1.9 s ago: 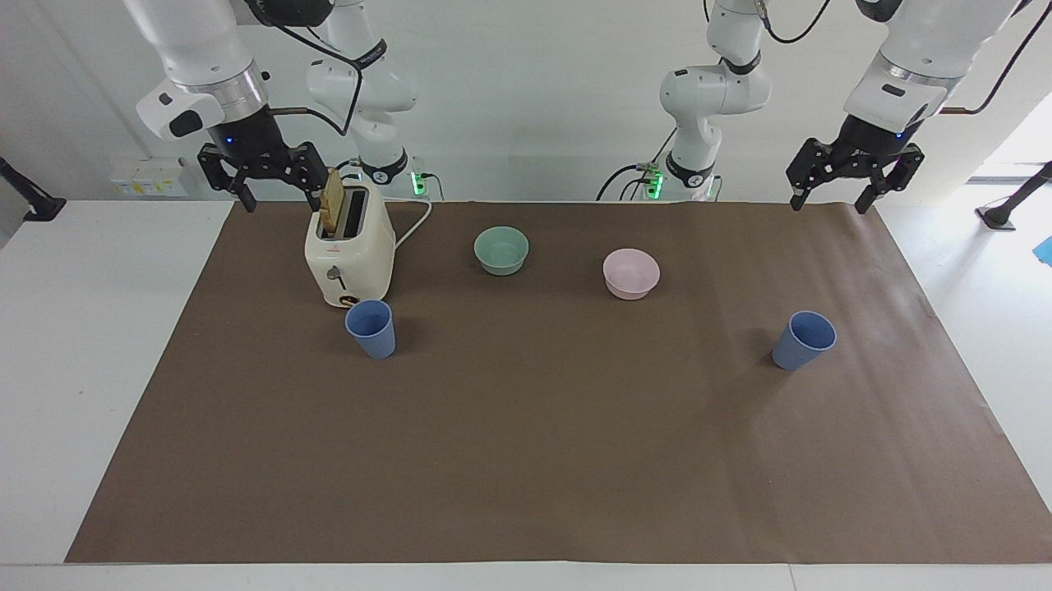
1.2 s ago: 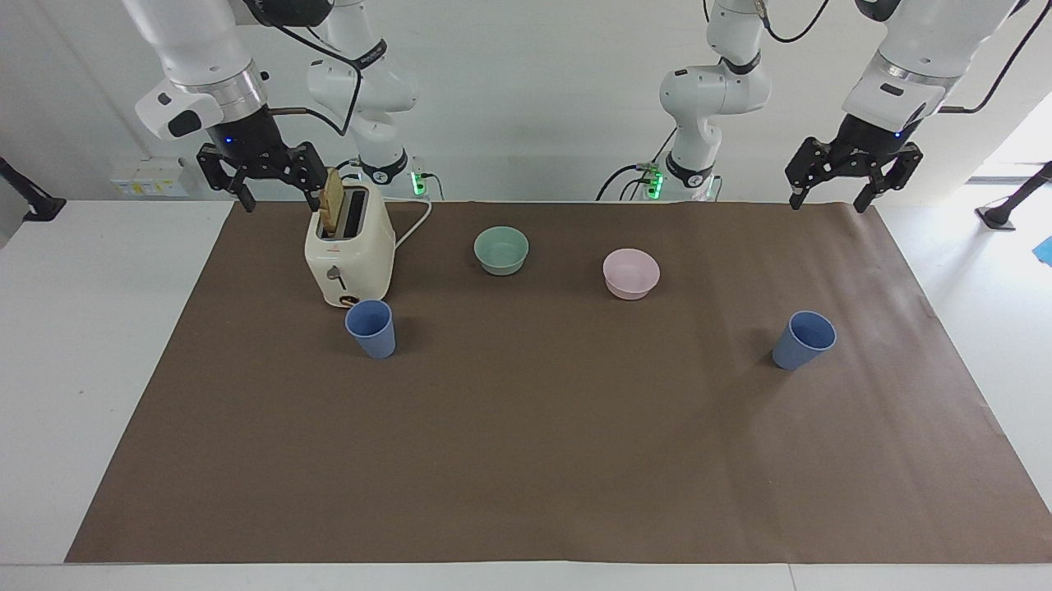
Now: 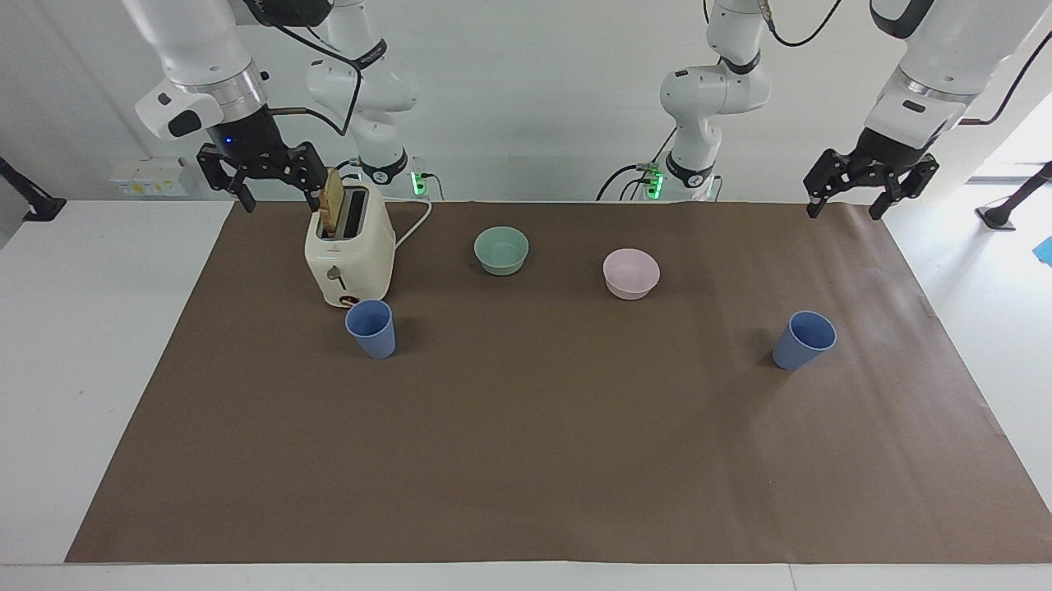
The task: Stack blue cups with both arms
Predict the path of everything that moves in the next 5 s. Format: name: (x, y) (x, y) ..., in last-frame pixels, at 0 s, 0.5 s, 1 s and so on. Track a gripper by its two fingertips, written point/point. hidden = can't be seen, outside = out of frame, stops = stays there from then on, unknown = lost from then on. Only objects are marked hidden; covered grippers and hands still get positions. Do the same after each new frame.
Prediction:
blue plastic cup: (804, 340) (804, 340) (804, 340) (803, 340) (804, 341) (805, 347) (747, 346) (648, 338) (584, 334) stops
robot's left gripper: (816, 215)/(874, 215) (840, 272)/(892, 269) (846, 313)/(891, 307) (816, 334)/(858, 328) (821, 339)/(839, 337) (829, 345)/(831, 345) (778, 344)/(781, 344) (643, 325)/(646, 324) (604, 333)/(606, 333) (602, 336)/(604, 336) (593, 339)/(608, 337)

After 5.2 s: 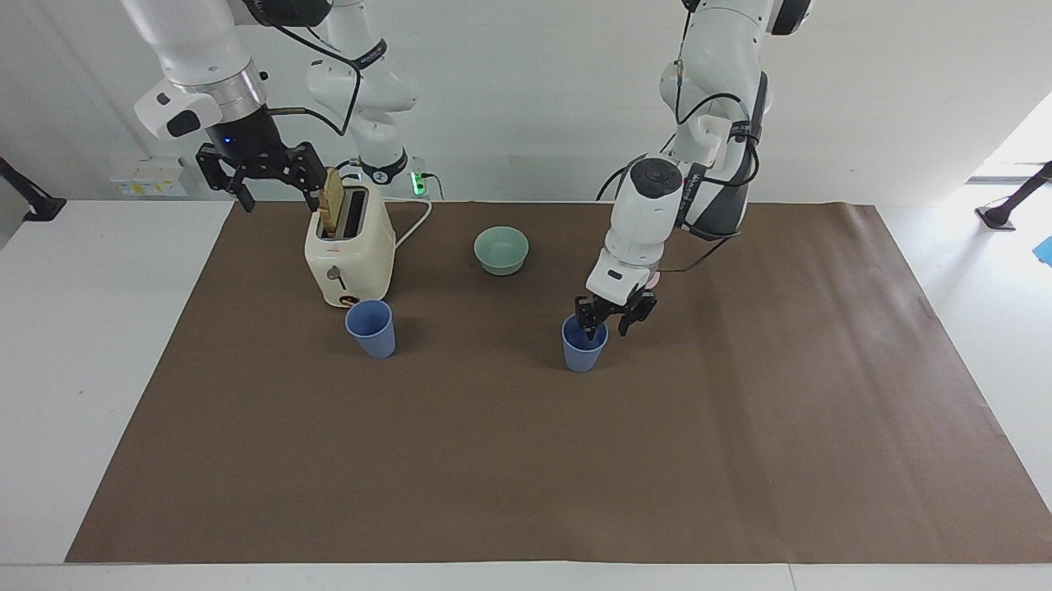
blue plastic cup: (370, 328) (370, 328) (370, 328) (370, 328) (370, 328) (370, 328) (370, 330) (376, 329) (412, 310) (489, 300) (552, 300)
robot's left gripper: (591, 339)/(620, 335) (674, 318)/(722, 311) (760, 309)/(811, 305) (806, 261)/(863, 262) (813, 209)/(875, 212) (812, 194)/(874, 197) (817, 194)/(878, 197) stops
robot's right gripper: (253, 208)/(313, 208) (255, 212)/(313, 212) (282, 274)/(335, 273) (305, 316)/(355, 314) (317, 320)/(365, 317) (327, 325)/(364, 324) (345, 332)/(352, 332) (348, 328)/(351, 328) (381, 305)/(384, 305) (470, 294)/(473, 294) (531, 288)/(534, 288)

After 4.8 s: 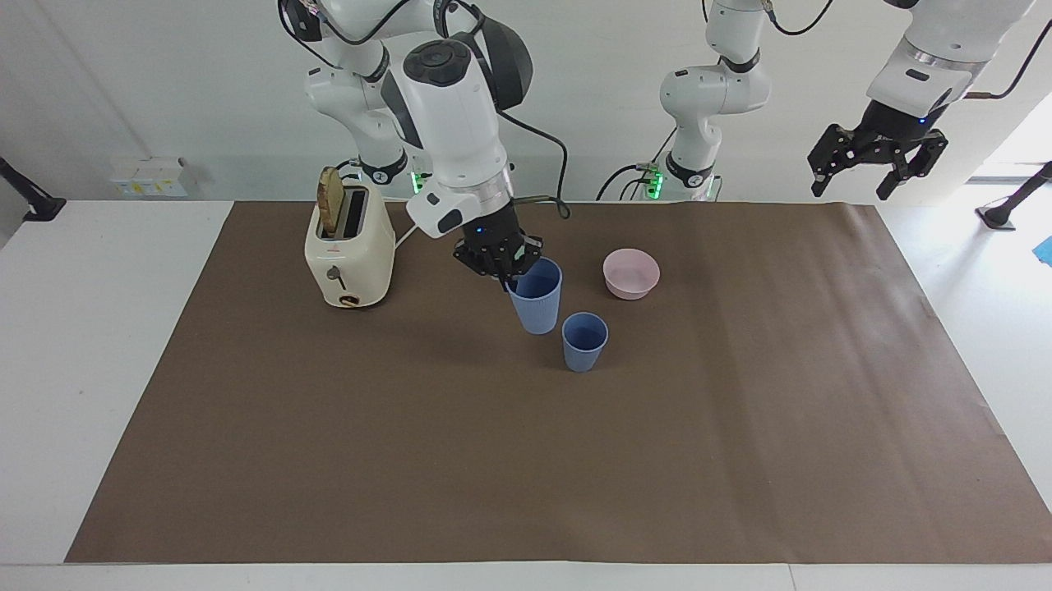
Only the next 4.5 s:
blue plastic cup: (534, 295) (585, 307) (587, 317) (587, 317) (584, 319) (587, 330) stops
robot's right gripper: (509, 288)/(512, 288) (558, 302)/(561, 302) (561, 312)/(564, 311) (563, 311)/(566, 311) (560, 313)/(563, 313) (556, 320)/(563, 320) (533, 321)/(578, 321) (458, 324)/(510, 329) (315, 300)/(375, 299) (268, 257)/(332, 256)

